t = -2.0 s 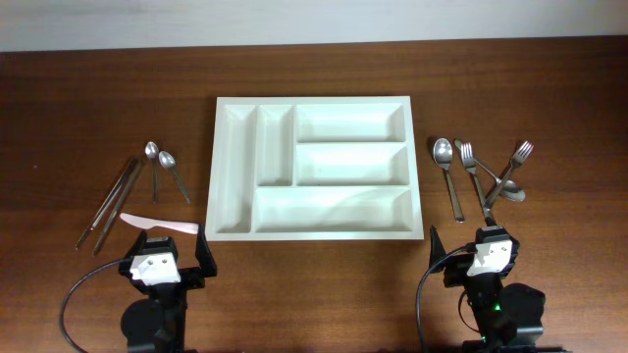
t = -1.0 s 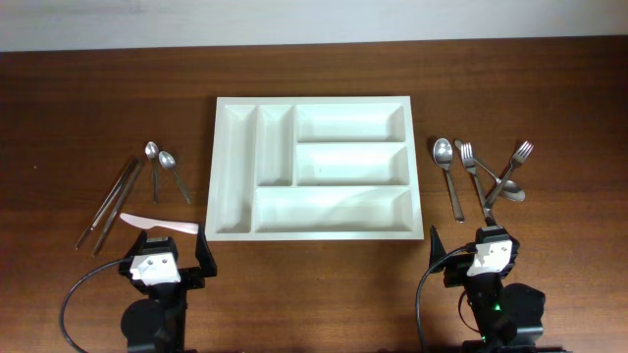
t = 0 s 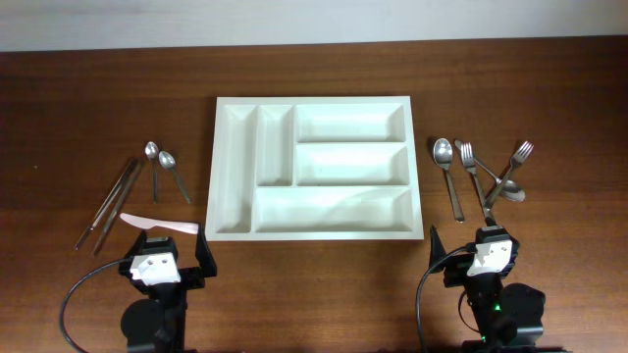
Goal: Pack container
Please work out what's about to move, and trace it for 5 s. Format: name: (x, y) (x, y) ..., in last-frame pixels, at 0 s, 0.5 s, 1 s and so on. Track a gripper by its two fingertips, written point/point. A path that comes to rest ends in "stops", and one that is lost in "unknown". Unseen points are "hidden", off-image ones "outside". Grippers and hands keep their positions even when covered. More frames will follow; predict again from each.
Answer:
robot's right gripper: (432, 227)/(484, 220) (432, 227)/(484, 220) (432, 227)/(484, 220) (432, 227)/(484, 220) (432, 227)/(484, 220) (439, 221)/(490, 219) (444, 222)/(496, 223) (446, 223)/(497, 224) (468, 194)/(527, 198) (465, 162)/(525, 163) (524, 168)/(563, 204)

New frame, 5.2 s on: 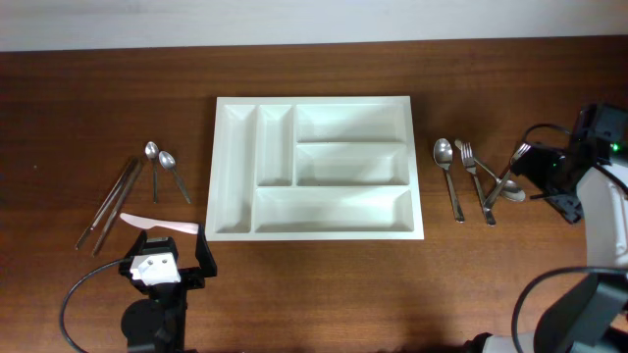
silver fork: (509, 174) (509, 174) (509, 174) (509, 174) (509, 174) (509, 174) (508, 175) (507, 176) (506, 176) (507, 176) (505, 153)
robot's right gripper: (521, 171)/(560, 205) (489, 147)/(530, 166) (487, 152)/(521, 170) (486, 160)/(516, 179) (487, 158)/(515, 176) (489, 160)/(513, 176) (505, 173)/(520, 185) (503, 172)/(517, 183) (503, 177)/(509, 181) (506, 179)/(506, 179) (521, 148)/(522, 149)

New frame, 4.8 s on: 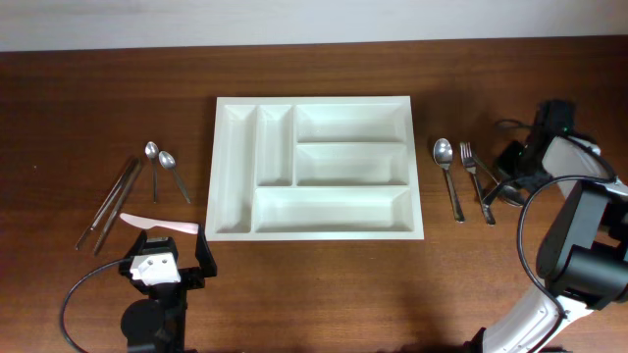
silver fork: (507, 175) (500, 120) (399, 130) (341, 155) (348, 168) stops
robot's right gripper: (509, 175)/(509, 175) (498, 115)/(498, 115) (369, 119)/(369, 119) (345, 159)/(345, 158) (351, 170)/(351, 169) (350, 181)/(350, 159) (385, 115)/(408, 99) (465, 135)/(492, 134) (459, 175)/(485, 178) (464, 165)/(487, 166) (459, 185)/(477, 186)

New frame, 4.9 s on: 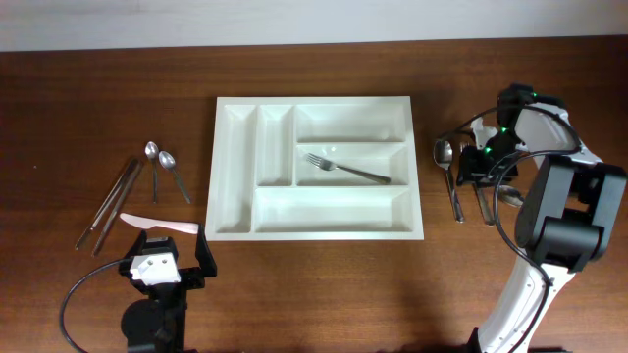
silver fork: (477, 182) (472, 183) (473, 180) (476, 156) (417, 133) (368, 142) (351, 166) (344, 176) stops
robot's right gripper: (458, 184)/(478, 186) (468, 186)/(472, 187) (470, 185)/(471, 185) (481, 151)/(482, 151) (415, 109)/(415, 109) (342, 154)/(342, 153) (343, 181)/(339, 144) (359, 131)/(385, 104) (414, 153)/(449, 148) (425, 169)/(459, 170) (432, 165)/(461, 164)

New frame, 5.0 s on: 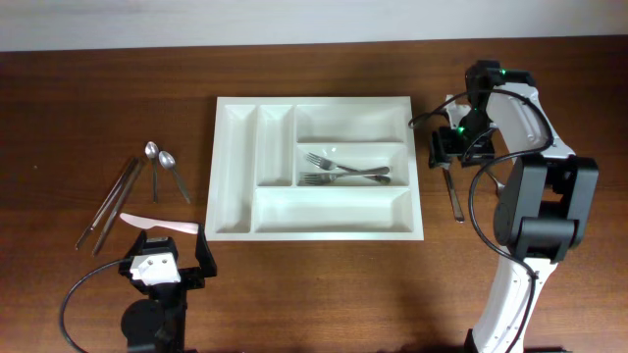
large silver spoon: (448, 177) (448, 177) (450, 177) (452, 177) (458, 160) (440, 122) (403, 113) (366, 126) (352, 131) stops
robot's right gripper: (432, 165)/(461, 164) (435, 177)/(458, 176) (441, 173)/(458, 172) (451, 174)/(451, 174) (453, 169)/(453, 169) (451, 99)/(451, 99) (343, 97)/(343, 96) (332, 122)/(332, 121) (338, 120)/(357, 84) (432, 130)/(471, 123) (464, 157)/(502, 159)

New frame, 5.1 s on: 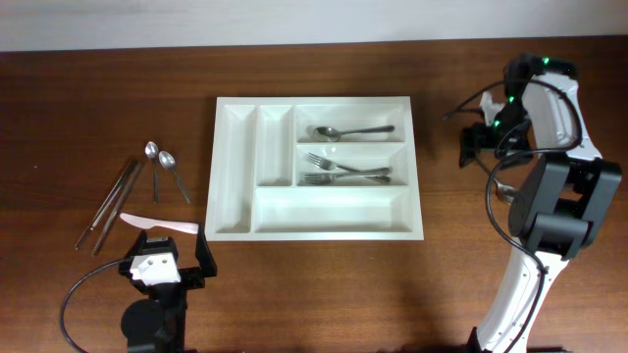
large silver spoon: (494, 176) (494, 176) (496, 175) (496, 170) (495, 169) (495, 169) (493, 168) (489, 166) (484, 157) (477, 143) (456, 107)
robot's right gripper: (461, 166)/(498, 169) (472, 187)/(507, 192) (483, 191)/(501, 193) (481, 178)/(504, 180) (486, 152)/(509, 154) (481, 163)/(503, 165) (482, 170)/(499, 172) (485, 169)/(493, 170) (481, 164)/(481, 164) (476, 140)/(476, 140) (423, 98)/(424, 98)

